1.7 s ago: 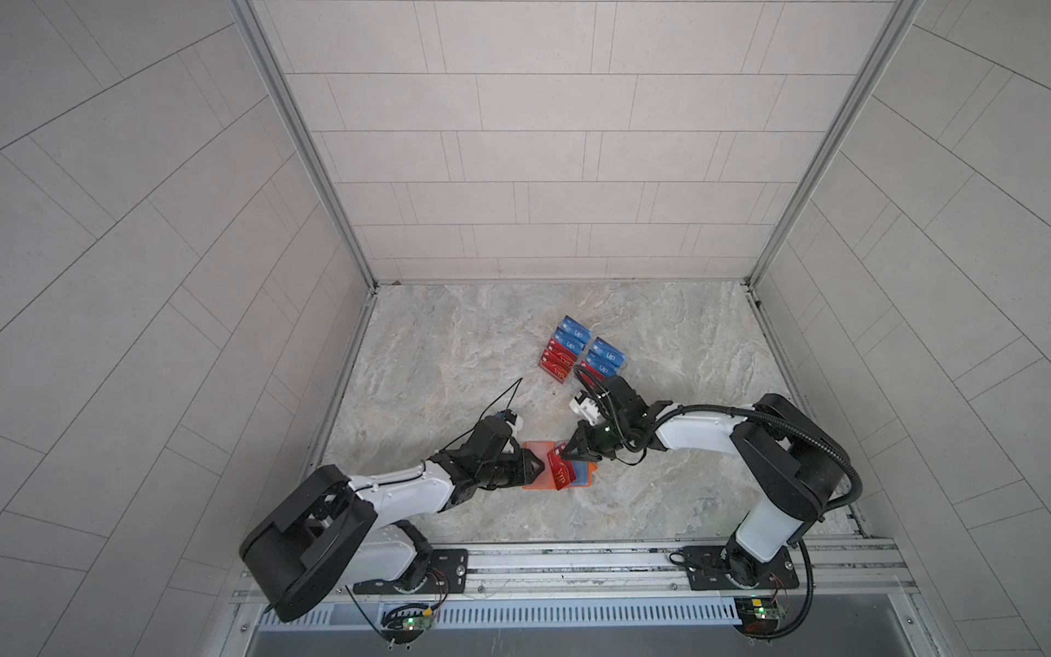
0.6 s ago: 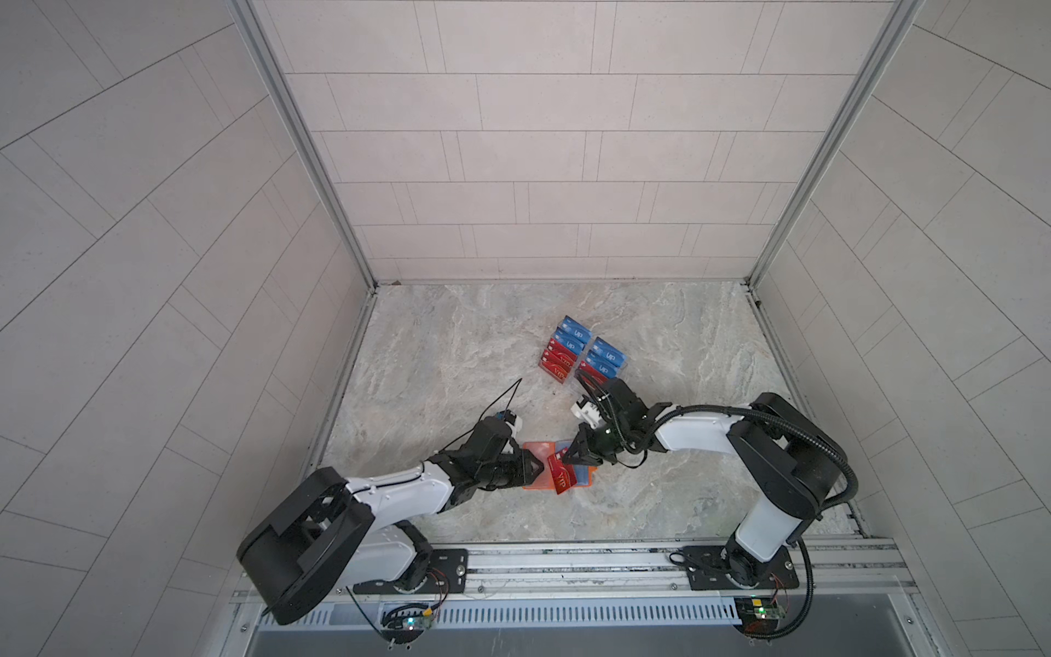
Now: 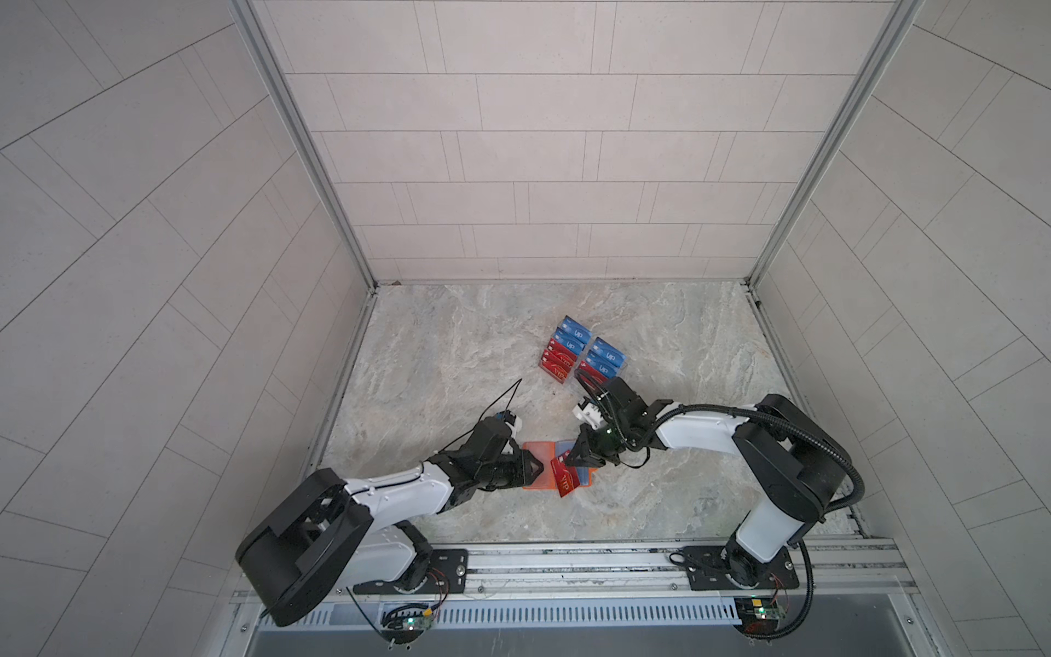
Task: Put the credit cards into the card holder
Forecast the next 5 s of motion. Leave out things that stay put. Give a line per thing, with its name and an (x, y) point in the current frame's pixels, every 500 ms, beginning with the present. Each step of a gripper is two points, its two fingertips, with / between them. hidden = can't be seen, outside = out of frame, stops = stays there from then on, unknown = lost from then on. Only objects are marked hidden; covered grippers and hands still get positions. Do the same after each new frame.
right gripper: (565, 460)/(570, 465) (564, 460)/(568, 465) (559, 456)/(564, 461) (557, 451)/(562, 456) (557, 450)/(562, 455) (558, 448)/(561, 455) (555, 448)/(558, 455) (553, 450)/(557, 457) (553, 454)/(558, 460) (552, 457)/(557, 463) (542, 457)/(547, 464)

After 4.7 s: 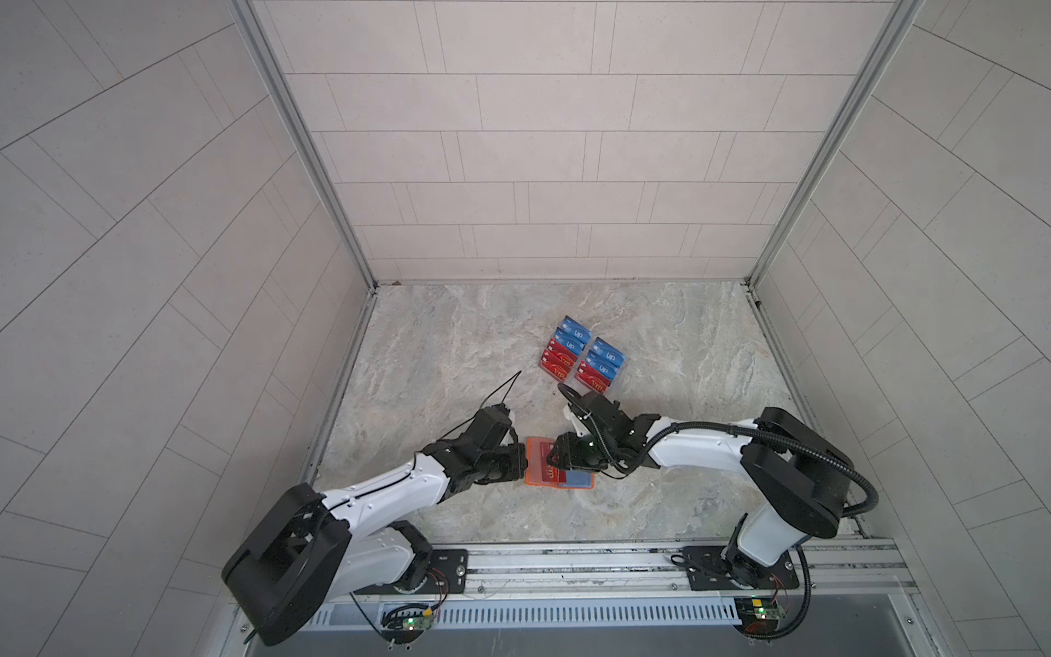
left gripper: (527, 462)/(524, 471) (524, 467)/(522, 476) (522, 470)/(521, 478) (531, 453)/(528, 461) (550, 448)/(547, 455) (566, 451)/(562, 458) stops
right gripper: (549, 457)/(553, 463) (538, 458)/(542, 464) (532, 458)/(535, 465) (553, 449)/(558, 456) (570, 447)/(575, 454) (576, 453)/(581, 459) stops

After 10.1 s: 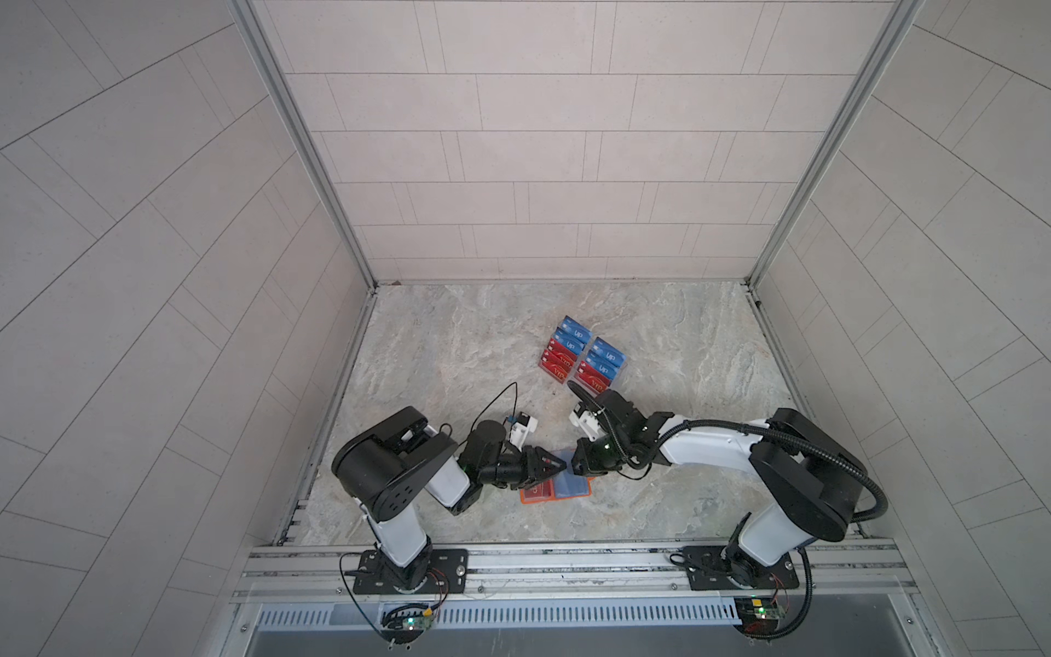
left gripper: (567, 463)/(563, 468) (567, 456)/(562, 463) (550, 450)/(546, 461) (526, 455)/(523, 466) (527, 466)/(524, 475) (530, 466)/(527, 474) (531, 455)/(528, 463) (542, 451)/(539, 458) (546, 458)/(543, 465) stops
right gripper: (571, 466)/(580, 475) (570, 465)/(579, 475) (561, 466)/(568, 474) (549, 471)/(556, 476) (546, 472)/(552, 478) (542, 468)/(548, 473) (544, 464)/(549, 469) (546, 451)/(552, 457) (558, 397)/(564, 401) (556, 364)/(563, 368) (552, 357)/(560, 362)

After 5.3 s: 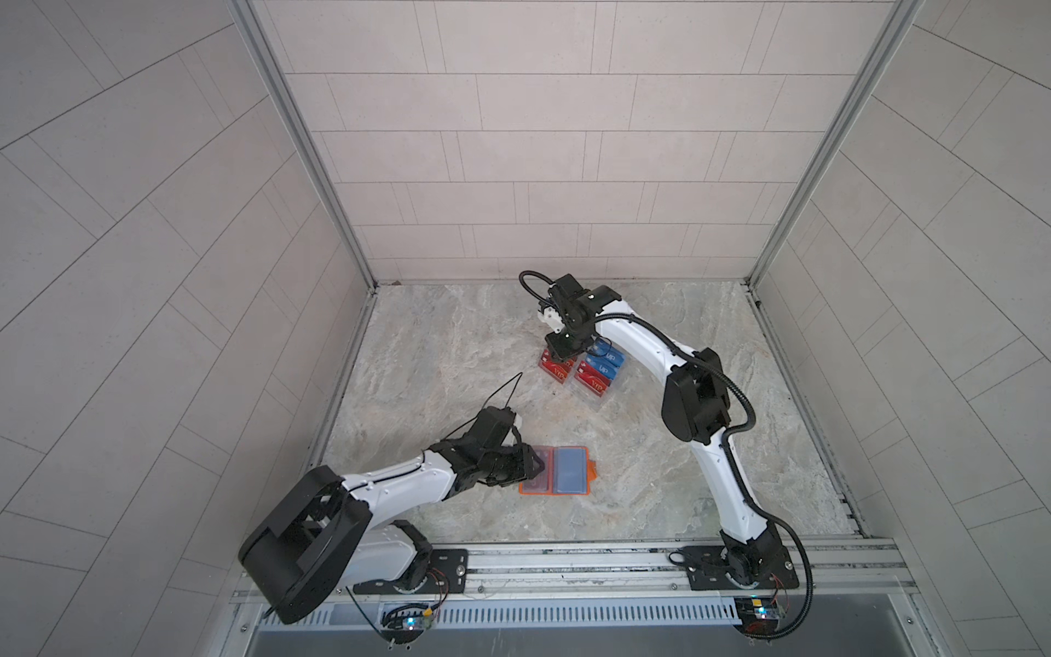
red credit card: (555, 368) (555, 368) (555, 368) (555, 368) (555, 368) (555, 367) (555, 365) (556, 360) (566, 422) (567, 474) (565, 476)
right gripper: (552, 355)/(560, 360) (550, 357)/(558, 362) (550, 363)/(557, 365) (550, 363)/(557, 365) (551, 364)/(557, 365) (552, 364)/(557, 363) (553, 363)/(557, 362) (554, 356)/(559, 357) (567, 415)/(572, 420) (569, 467)/(574, 472) (566, 469)/(570, 474)

